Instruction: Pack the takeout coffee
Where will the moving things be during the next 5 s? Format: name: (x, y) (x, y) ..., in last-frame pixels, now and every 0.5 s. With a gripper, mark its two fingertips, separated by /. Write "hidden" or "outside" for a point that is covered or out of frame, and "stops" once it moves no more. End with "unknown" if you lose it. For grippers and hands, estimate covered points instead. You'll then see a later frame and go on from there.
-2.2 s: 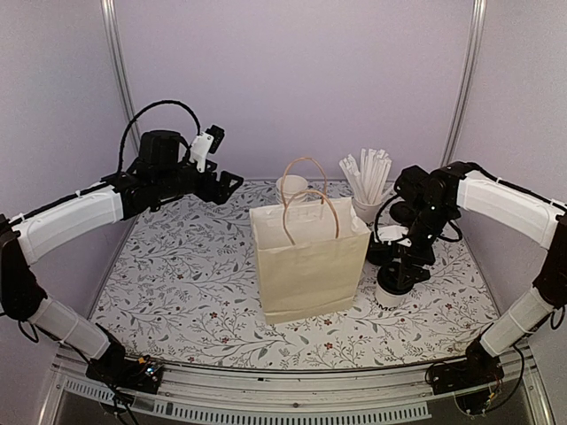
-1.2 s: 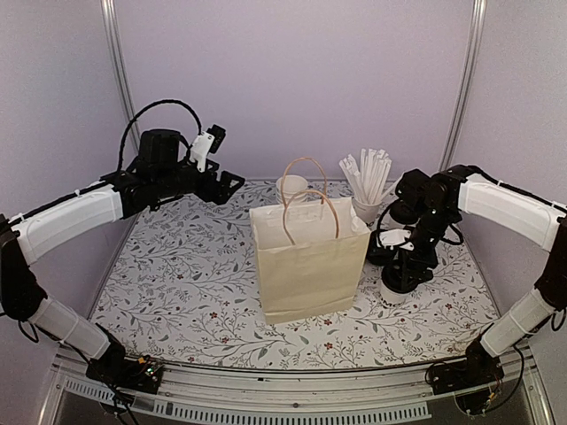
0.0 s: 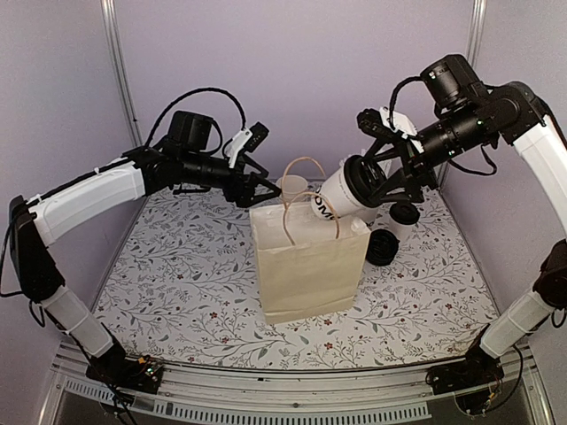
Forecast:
cream paper bag: (308, 257) (307, 257) (304, 257) (306, 257) (308, 258) (309, 259) (310, 264) (313, 271) (326, 283) (331, 294) (333, 297)
white coffee cup with black lid: (348, 189) (320, 213) (316, 214) (322, 210) (326, 212) (327, 212) (324, 234) (325, 260) (344, 276) (347, 281) (347, 283)
brown cardboard cup carrier: hidden hidden hidden hidden hidden hidden hidden (308, 289) (323, 295) (330, 296) (332, 296)
robot's left gripper: (267, 176)/(280, 193) (262, 168)/(277, 187) (254, 175)/(265, 190) (281, 202)/(286, 223) (310, 222)/(308, 250) (322, 245)/(315, 276) (313, 207)/(311, 258) (249, 130)/(268, 157) (269, 187)/(285, 199) (284, 198)/(296, 210) (295, 219)/(304, 228)
robot's right gripper: (371, 198)/(365, 162) (337, 220)/(335, 188) (333, 221)/(331, 188) (338, 218)/(337, 184) (341, 221)/(341, 187) (342, 222)/(341, 188) (334, 243)/(329, 208) (338, 270)/(329, 234) (358, 293)/(344, 256) (362, 294)/(346, 257) (367, 294)/(350, 259)

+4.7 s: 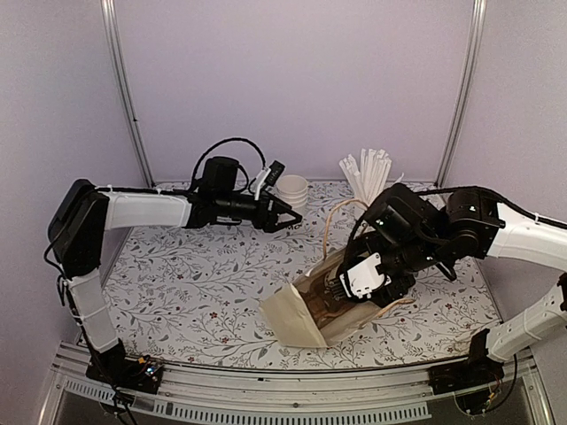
cream paper bag: (333, 298) (333, 297) (333, 295) (334, 293) (337, 289) (348, 292) (356, 301) (359, 306) (359, 305) (358, 304) (354, 301)
white coffee cup with black lid: (347, 283) (347, 282) (347, 280) (347, 279) (347, 278) (356, 280) (368, 286) (375, 287) (372, 287) (368, 289) (363, 286)
brown cardboard cup carrier: (332, 296) (331, 296) (330, 296) (330, 295) (333, 292) (342, 295) (352, 298) (359, 299) (357, 299) (356, 299) (351, 295)
robot's left gripper: (291, 209)/(301, 219) (293, 219)/(302, 228) (290, 189)/(297, 216) (308, 257)/(316, 282) (316, 258)/(318, 263) (327, 267)/(327, 267) (329, 245)/(336, 276) (290, 212)/(300, 230) (282, 257)/(291, 270) (305, 256)/(315, 263) (313, 261)/(320, 267)
robot's right gripper: (367, 295)/(351, 258) (365, 293)/(349, 258) (358, 294)/(342, 259) (355, 293)/(341, 257) (363, 294)/(350, 257) (374, 298)/(359, 262) (383, 301)/(367, 266) (391, 305)/(376, 271) (385, 304)/(371, 270) (382, 308)/(367, 276) (376, 305)/(363, 272)

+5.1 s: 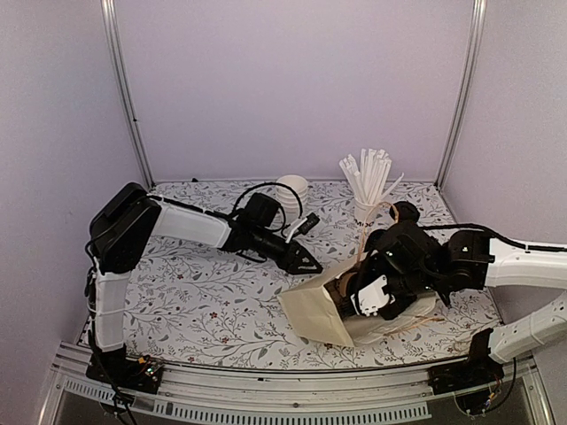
cream paper bag: (353, 300) (341, 283) (333, 282) (328, 281) (326, 280) (326, 278) (325, 277) (326, 275) (326, 273) (326, 269) (325, 261)
white coffee cup with black lid: (361, 285) hidden hidden hidden hidden hidden hidden hidden hidden hidden (338, 273)
brown cardboard cup carrier: (350, 294) (338, 291) hidden hidden hidden hidden hidden hidden hidden hidden hidden
robot's left gripper: (313, 263)/(320, 270) (295, 268)/(303, 272) (280, 258)/(287, 263) (274, 255)/(281, 259) (273, 255)/(280, 260) (274, 255)/(280, 260) (274, 254)/(280, 260) (274, 254)/(280, 260) (274, 255)/(280, 260) (263, 220)/(270, 228) (262, 166)/(271, 177)
robot's right gripper: (374, 303)/(361, 270) (363, 299)/(350, 266) (356, 304)/(342, 274) (351, 306)/(338, 278) (347, 308)/(336, 280) (344, 307)/(337, 279) (341, 305)/(338, 276) (343, 306)/(339, 277) (340, 300)/(335, 271) (341, 299)/(336, 265) (336, 289)/(331, 253)

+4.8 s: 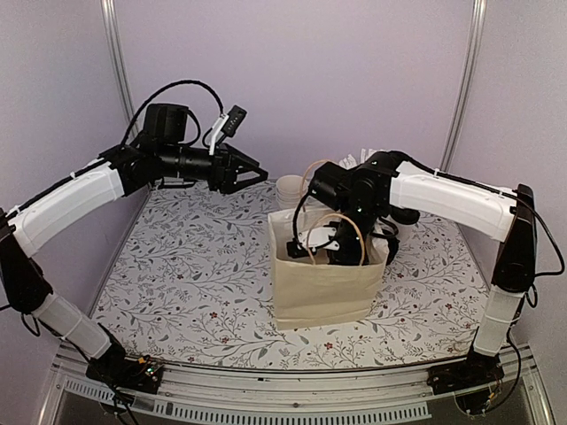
cream paper bag: (326, 265) (324, 257) (324, 257) (319, 255) (310, 245) (303, 235) (299, 230) stops
white coffee cup with black lid: hidden (338, 273) (338, 273) hidden hidden (320, 246) hidden hidden hidden hidden hidden
robot's left gripper: (258, 167)/(267, 177) (275, 197)/(281, 207) (286, 205)/(286, 206) (284, 209)/(284, 209) (269, 197)/(269, 197) (260, 188)/(260, 188) (251, 168)/(263, 179) (210, 153)/(231, 169) (212, 163)/(232, 177) stops
robot's right gripper: (336, 291)/(332, 256) (334, 286)/(330, 250) (332, 290)/(326, 254) (308, 273)/(299, 232) (301, 230)/(297, 185) (299, 177)/(303, 131) (373, 140)/(392, 109) (409, 192)/(426, 176) (401, 206)/(418, 194) (398, 212)/(415, 201) (398, 213)/(414, 203)

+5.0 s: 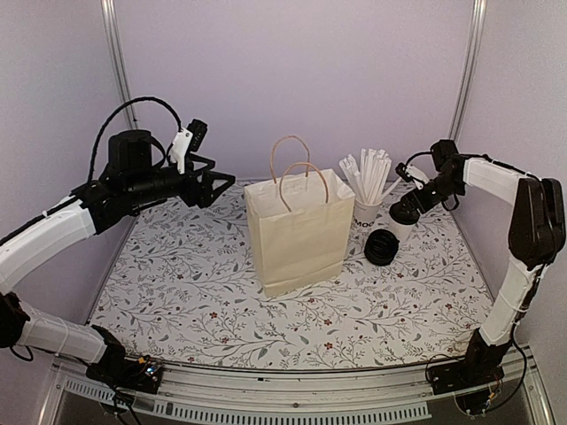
white coffee cup with black lid: (403, 220) (403, 220) (412, 229) (415, 244) (354, 293) (303, 309) (287, 313) stops
robot's left gripper: (214, 165)/(233, 179) (215, 167)/(234, 182) (218, 167)/(237, 182) (226, 151)/(243, 164) (242, 168)/(257, 186) (225, 179)/(241, 199) (222, 204)/(236, 224) (256, 255)/(258, 290) (292, 275)/(290, 314) (292, 288)/(291, 325) (291, 290)/(290, 324)
robot's right gripper: (398, 214)/(414, 204) (399, 216)/(414, 206) (409, 220)/(423, 210) (417, 238)/(431, 222) (362, 294)/(359, 268) (301, 316)/(292, 288) (294, 323)/(281, 287) (347, 310)/(335, 268) (382, 294)/(385, 261) (378, 288)/(380, 256) (378, 289)/(379, 257)

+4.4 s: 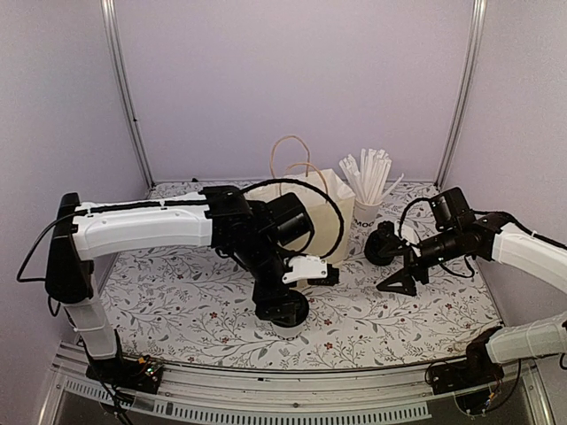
cream paper bag: (299, 230) (299, 230) (299, 230) (299, 230) (299, 230) (299, 230) (299, 230) (299, 230) (299, 230) (300, 230) (293, 218)
white coffee cup with black lid: (288, 313) (289, 313) (290, 313) (291, 313) (294, 315) (298, 316) (300, 298) (301, 268) (253, 233) (218, 192) (207, 165)
robot's left gripper: (293, 288)/(292, 325) (291, 290)/(290, 323) (290, 289)/(289, 322) (290, 286)/(288, 324) (293, 294)/(293, 323) (296, 295)/(296, 323) (300, 294)/(300, 321) (290, 244)/(295, 277) (224, 204)/(230, 238) (181, 170)/(191, 201) (154, 134)/(173, 158)
robot's right gripper: (378, 287)/(380, 255) (378, 288)/(379, 257) (377, 289)/(379, 258) (377, 289)/(378, 258) (377, 290)/(378, 258) (376, 271)/(377, 239) (373, 252)/(375, 219) (338, 159)/(347, 133) (303, 178)/(306, 160) (302, 167)/(302, 166) (286, 165)/(286, 164)

